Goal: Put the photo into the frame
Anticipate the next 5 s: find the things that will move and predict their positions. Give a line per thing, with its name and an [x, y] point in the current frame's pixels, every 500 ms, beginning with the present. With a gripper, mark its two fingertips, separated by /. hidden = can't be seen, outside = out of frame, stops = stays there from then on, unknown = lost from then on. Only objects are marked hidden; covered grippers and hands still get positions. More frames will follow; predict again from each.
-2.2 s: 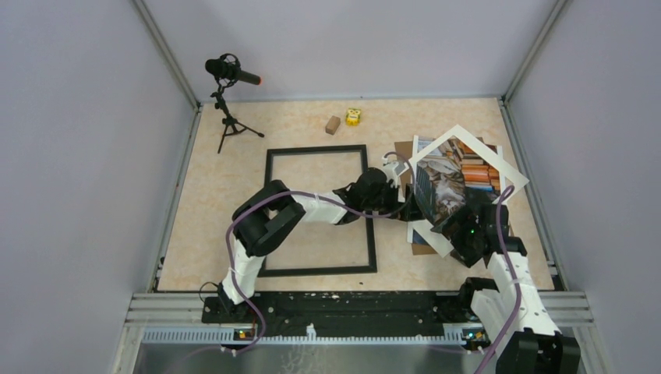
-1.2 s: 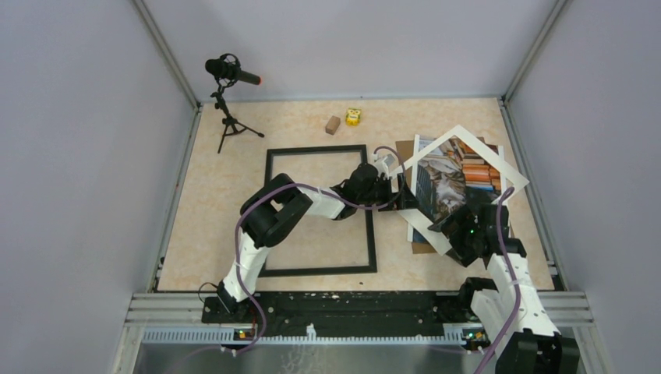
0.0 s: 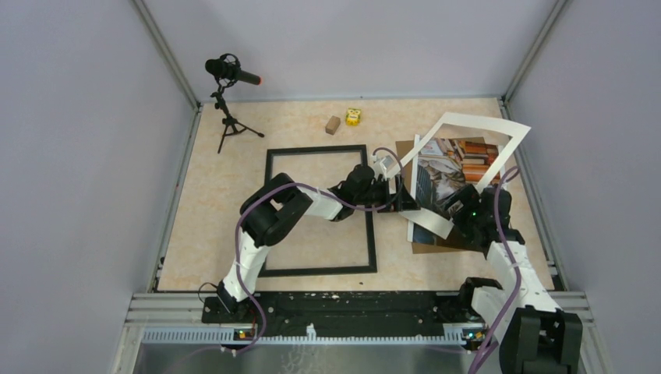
white mat border: [452, 173] [451, 173] [451, 172] [450, 171] [449, 170] [448, 166] [451, 166] [456, 168] [462, 171] [451, 160] [403, 168]
robot's left gripper: [404, 210]/[420, 208] [404, 210]/[420, 208] [404, 210]/[420, 208] [404, 210]/[420, 208] [404, 210]/[420, 208] [405, 210]/[420, 208] [405, 211]/[420, 208] [405, 211]/[420, 209] [399, 189]/[418, 197] [337, 174]/[364, 184] [270, 153]/[300, 160]
robot's right gripper: [438, 202]/[455, 223] [442, 196]/[462, 215] [447, 187]/[462, 205] [453, 186]/[467, 204] [457, 182]/[470, 199] [456, 175]/[467, 190] [454, 177]/[461, 192] [462, 191]/[465, 195] [476, 181]/[476, 182] [469, 161]/[469, 161] [373, 181]/[373, 181]

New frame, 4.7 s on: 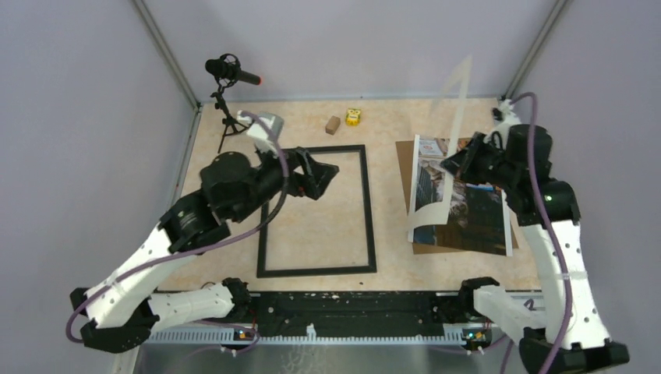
white mat border: [443, 152] [378, 178] [349, 192] [347, 194] [347, 194] [347, 194] [340, 193] [335, 199] [328, 204] [322, 207] [317, 208]
robot's left gripper: [307, 157]/[337, 167] [256, 154]/[287, 159] [250, 150]/[284, 155] [306, 134]/[340, 148] [302, 152]/[334, 166] [297, 145]/[330, 158] [298, 145]/[331, 158] [301, 146]/[333, 159] stops
robot's right gripper: [443, 162]/[443, 162] [337, 190]/[338, 190] [278, 206]/[305, 200] [352, 183]/[377, 185] [383, 200]/[404, 203] [381, 215]/[393, 221] [381, 215]/[381, 215] [377, 223]/[377, 223] [369, 225]/[369, 225] [364, 230]/[364, 230] [358, 232]/[358, 233]

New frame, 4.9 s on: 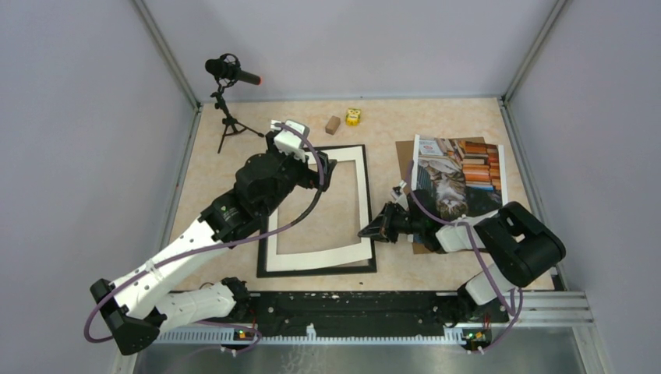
robot's left gripper: [303, 147]/[335, 160] [304, 148]/[336, 160] [306, 148]/[337, 161] [308, 149]/[338, 162] [308, 149]/[338, 162] [309, 150]/[340, 163] [306, 149]/[336, 161] [306, 151]/[336, 163] [343, 169]/[369, 181] [387, 228]/[408, 232] [399, 243]/[415, 238]
robot's right gripper: [358, 232]/[358, 233] [352, 231]/[352, 232] [354, 234]/[356, 236] [361, 233]/[370, 236] [350, 241]/[358, 242] [345, 246]/[353, 248] [351, 243]/[359, 244] [374, 245]/[383, 247] [423, 204]/[446, 219] [438, 210]/[457, 228] [436, 213]/[455, 231]

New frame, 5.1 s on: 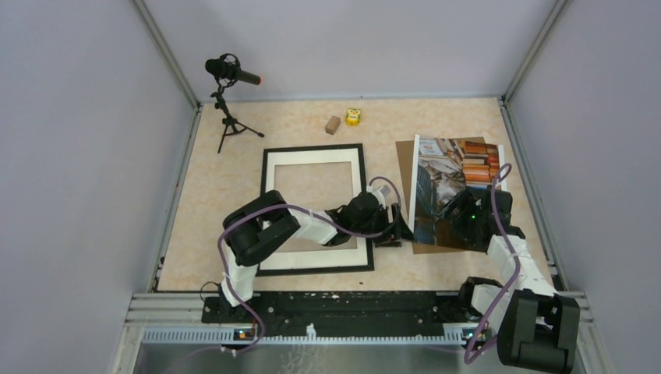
photo of cat and books: [460, 193] [460, 193] [460, 193] [461, 192] [452, 186] [419, 175] [320, 152] [306, 173] [321, 206] stops
robot's left gripper: [402, 244]/[417, 239] [407, 244]/[418, 240] [412, 241]/[418, 238] [420, 232]/[424, 231] [417, 228]/[417, 228] [384, 200]/[384, 200] [292, 134]/[292, 134] [352, 170]/[352, 170] [368, 245]/[368, 245] [370, 233]/[390, 257] [348, 167]/[374, 190]
robot's right gripper: [436, 212]/[454, 230] [435, 211]/[453, 229] [435, 211]/[452, 228] [433, 212]/[450, 229] [433, 213]/[451, 230] [431, 204]/[450, 220] [429, 202]/[448, 218] [418, 202]/[437, 217] [410, 199]/[425, 215] [378, 213]/[388, 222] [365, 201]/[369, 204]

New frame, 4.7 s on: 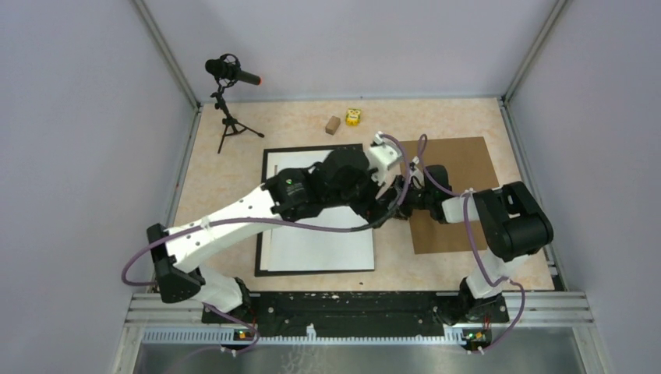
photo of cat and books: [322, 210] [318, 209] [315, 208] [312, 204] [309, 199] [306, 199] [308, 203] stops
robot's left gripper: [370, 189]/[393, 213] [331, 167]/[358, 188] [311, 159]/[341, 176] [308, 157]/[338, 172] [296, 158]/[327, 169] [284, 152]/[316, 161] stops
robot's right gripper: [371, 205]/[378, 211] [363, 198]/[364, 199] [356, 192]/[357, 193] [349, 186]/[349, 186] [334, 183]/[334, 183] [331, 170]/[331, 170] [346, 182]/[346, 182] [350, 192]/[350, 192] [347, 189]/[347, 189] [347, 191]/[347, 192] [346, 184]/[359, 190]

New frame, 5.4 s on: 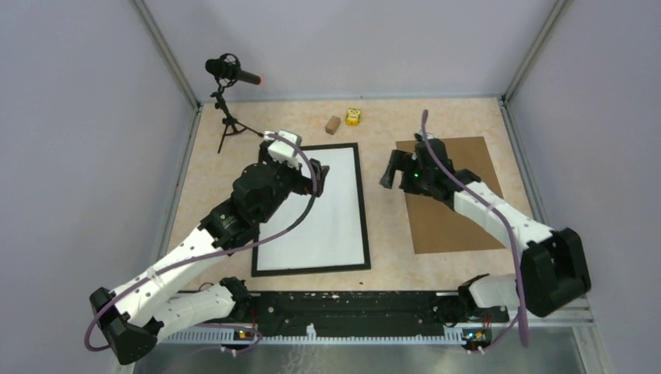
brown backing board: [452, 194] [452, 194] [452, 194] [452, 194] [452, 194] [452, 194] [452, 194] [452, 193] [450, 192] [447, 191] [445, 179]
robot's left gripper: [297, 155]/[328, 166] [367, 206]/[390, 211] [382, 226]/[405, 225] [382, 221]/[405, 220] [388, 223]/[411, 223] [390, 224]/[413, 225] [399, 222]/[421, 217] [408, 219]/[428, 210] [407, 214]/[427, 205] [402, 209]/[423, 200] [407, 185]/[427, 176]
robot's right gripper: [383, 180]/[410, 186] [438, 202]/[463, 218] [426, 208]/[450, 224] [437, 184]/[460, 201] [493, 186]/[519, 204] [489, 194]/[512, 213] [487, 193]/[509, 213] [485, 190]/[506, 210] [483, 191]/[504, 210] [478, 193]/[499, 213] [467, 194]/[487, 213]

